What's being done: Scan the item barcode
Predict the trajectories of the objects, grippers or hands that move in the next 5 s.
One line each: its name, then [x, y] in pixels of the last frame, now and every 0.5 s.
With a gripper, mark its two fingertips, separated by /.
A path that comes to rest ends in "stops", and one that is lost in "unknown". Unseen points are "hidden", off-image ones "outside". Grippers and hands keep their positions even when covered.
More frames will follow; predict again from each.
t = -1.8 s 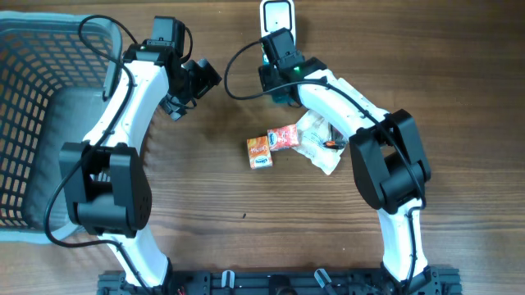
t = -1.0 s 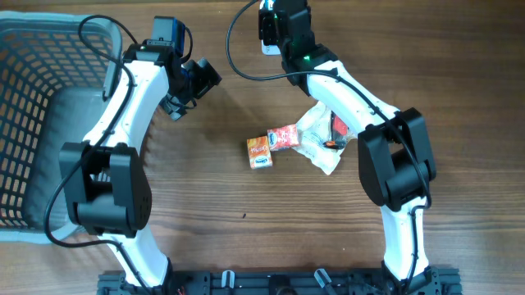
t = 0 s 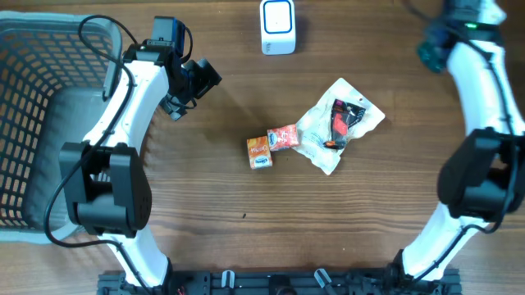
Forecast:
teal bottle: [433, 53] [466, 78] [499, 104] [518, 119] stops
black and red packet: [343, 124] [343, 124] [343, 124] [343, 124] [343, 124] [343, 124] [337, 108] [328, 82] [307, 44] [282, 11] [281, 14]
robot's right gripper: [448, 33]/[467, 54] outside outside [482, 30]/[506, 66] [338, 98]/[369, 107] [329, 128]/[356, 131] [337, 127]/[344, 128] [336, 104]/[339, 105] [311, 37]/[312, 37] [277, 8]/[278, 9] [280, 14]/[281, 14]

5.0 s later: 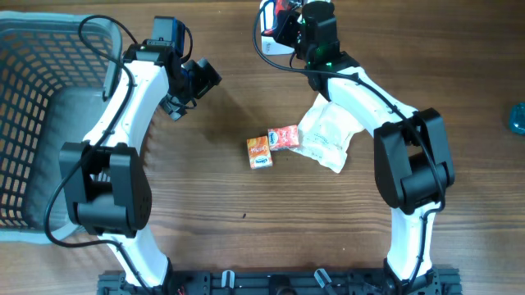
black and red packet: [281, 14] [419, 51] [510, 88] [522, 111] hidden hidden hidden hidden hidden hidden hidden
white plastic pouch: [336, 124] [336, 124] [336, 124] [336, 124] [336, 124] [336, 124] [336, 124] [336, 124] [336, 124] [334, 120] [329, 96]
red tissue pack: [283, 138] [283, 138] [283, 138] [283, 138] [283, 138] [283, 138] [283, 138] [283, 138] [283, 138] [281, 136] [271, 123]
robot's right gripper: [280, 14]/[281, 14] [408, 19]/[409, 19] outside outside outside outside [522, 45]/outside [345, 66]/[377, 85] [316, 123]/[348, 133] [326, 132]/[340, 137] [319, 104]/[334, 108]

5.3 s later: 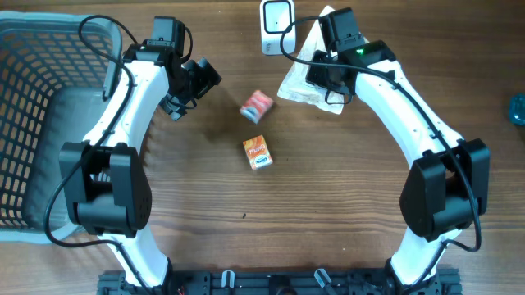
white plastic pouch: [323, 62] [281, 18] [282, 25] [354, 33] [472, 64] [502, 110] [508, 123] stops
red tissue pack: [257, 107] [253, 104] [253, 104] [253, 104] [253, 104] [253, 104] [253, 104] [253, 104] [253, 104] [253, 104] [265, 96]
robot's right gripper: [313, 74]/[328, 79] [288, 3]/[299, 12] [281, 20]/[288, 31] [349, 2]/[355, 15] [520, 71]/[522, 88] outside [511, 48]/outside [316, 35]/[338, 50] [247, 89]/[265, 99] [255, 106]/[268, 114] [272, 103]/[273, 104]

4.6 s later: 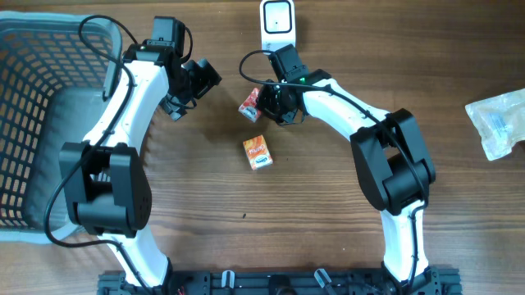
red tissue pack: [253, 105] [268, 94] [271, 86] [289, 35] hidden hidden hidden hidden [497, 87] stops
robot's right gripper: [257, 107]/[265, 112] [279, 98]/[279, 98] [277, 87]/[277, 87] [300, 60]/[301, 60] outside [291, 10]/[291, 10] [425, 21]/[426, 22] [521, 76]/[522, 77] [492, 61]/[515, 90] [424, 18]/[440, 41] [271, 109]/[303, 103]

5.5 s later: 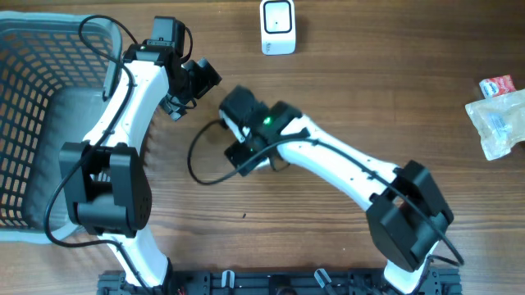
orange tissue pack: [258, 152] hidden hidden hidden [290, 131] [278, 144] [266, 157] [273, 157] [274, 158] [275, 153] [279, 124]
robot's right gripper: [237, 163]/[260, 144] [258, 161]/[277, 148] [284, 138]/[306, 128] [278, 143]/[293, 135] [285, 141]/[296, 135] [280, 128]/[281, 128] [267, 157]/[268, 157] [306, 144]/[321, 147] [273, 151]/[289, 152] [278, 160]/[282, 161] [284, 127]/[284, 127]

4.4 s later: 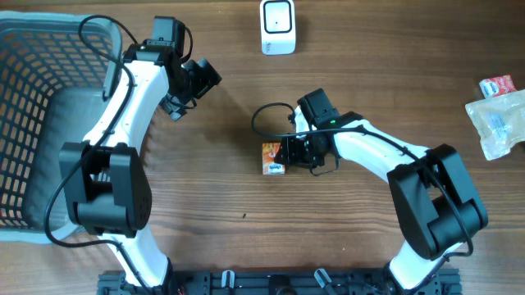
orange tissue pack: [274, 158] [278, 130] [281, 110] [304, 82] hidden hidden hidden hidden hidden [474, 90] [463, 91]
robot's right gripper: [277, 161]/[287, 162] [282, 138]/[283, 138] [289, 115]/[289, 115] [305, 95]/[305, 96] outside [284, 19]/[284, 18] [281, 17]/[282, 16] [401, 22]/[402, 23] [496, 81]/[498, 82] [479, 68]/[507, 95] [464, 69]/[494, 101]

